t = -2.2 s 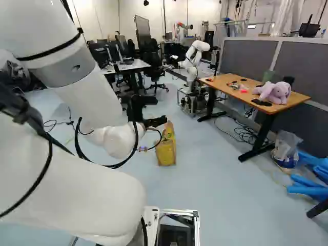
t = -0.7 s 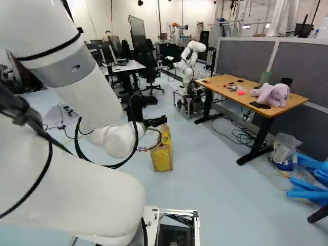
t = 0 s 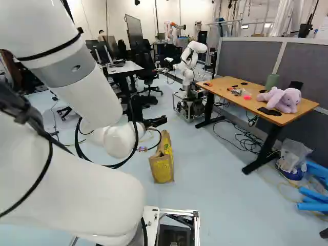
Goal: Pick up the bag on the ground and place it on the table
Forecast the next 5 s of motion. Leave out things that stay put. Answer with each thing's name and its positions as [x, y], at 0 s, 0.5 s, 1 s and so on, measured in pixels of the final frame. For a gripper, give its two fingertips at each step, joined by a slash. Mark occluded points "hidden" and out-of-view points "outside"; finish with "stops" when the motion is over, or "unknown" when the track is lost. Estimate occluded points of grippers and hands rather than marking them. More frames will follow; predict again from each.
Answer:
brown and yellow tote bag: [162, 159] [163, 167] [163, 174] [163, 179] stops
black two-finger gripper: [166, 119]/[132, 121] [166, 119]/[132, 121] [166, 119]/[132, 121] [166, 119]/[132, 121] [167, 118]/[135, 120] [168, 119]/[139, 121] [168, 122]/[142, 124] [169, 126]/[144, 127] [169, 130]/[146, 131] [169, 133]/[147, 135] [169, 136]/[149, 139]

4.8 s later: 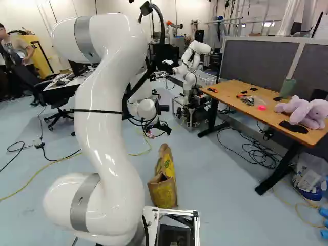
black two-finger gripper: [169, 135]/[148, 137] [169, 137]/[149, 141] [169, 139]/[150, 145] [169, 141]/[151, 148] [170, 143]/[151, 151] [170, 146]/[152, 154] [171, 149]/[152, 157] [171, 152]/[153, 160] [171, 155]/[154, 162] [171, 158]/[154, 165] [170, 162]/[156, 167]

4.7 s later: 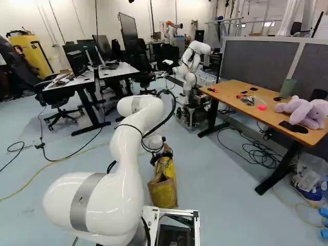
brown and yellow tote bag: [163, 179] [163, 179] [163, 179] [163, 179] [163, 178] [163, 176] [161, 173] [159, 170] [159, 167] [158, 164] [158, 161]
black two-finger gripper: [171, 159]/[154, 166] [169, 163]/[157, 168] [166, 168]/[160, 170] [164, 170]/[162, 171] [163, 167]/[161, 168] [162, 164]/[160, 165] [162, 161]/[160, 162] [162, 158]/[159, 159] [162, 156]/[159, 157] [162, 153]/[159, 154] [161, 150]/[159, 151]

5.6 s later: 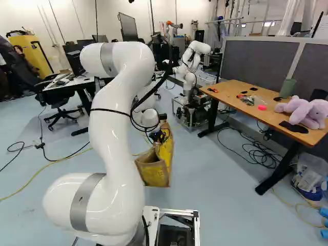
brown and yellow tote bag: [157, 157] [156, 153] [155, 149] [155, 145] [154, 141] [153, 138] [152, 136] [150, 134] [149, 133] [146, 134] [144, 135]
black two-finger gripper: [161, 146]/[158, 147] [161, 142]/[158, 143] [160, 138]/[157, 139] [160, 134]/[157, 135] [159, 129]/[156, 131] [158, 126]/[156, 127] [158, 123]/[155, 124] [157, 121]/[155, 122] [157, 119]/[154, 120] [156, 117]/[153, 118] [155, 116]/[153, 117]

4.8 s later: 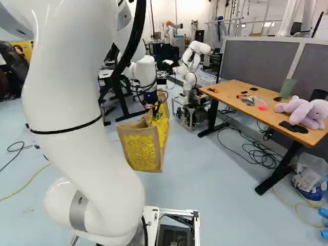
brown and yellow tote bag: [145, 134] [143, 136] [141, 135] [139, 134] [135, 130] [131, 123] [129, 115] [126, 107] [124, 101] [123, 97] [122, 96]
black two-finger gripper: [155, 116]/[153, 117] [155, 115]/[152, 115] [154, 112]/[152, 112] [153, 107]/[151, 107] [152, 100]/[149, 101] [149, 92]/[146, 92] [147, 83]/[143, 83] [145, 73]/[140, 73] [143, 62]/[138, 62] [141, 54]/[136, 55] [140, 53]/[135, 53]

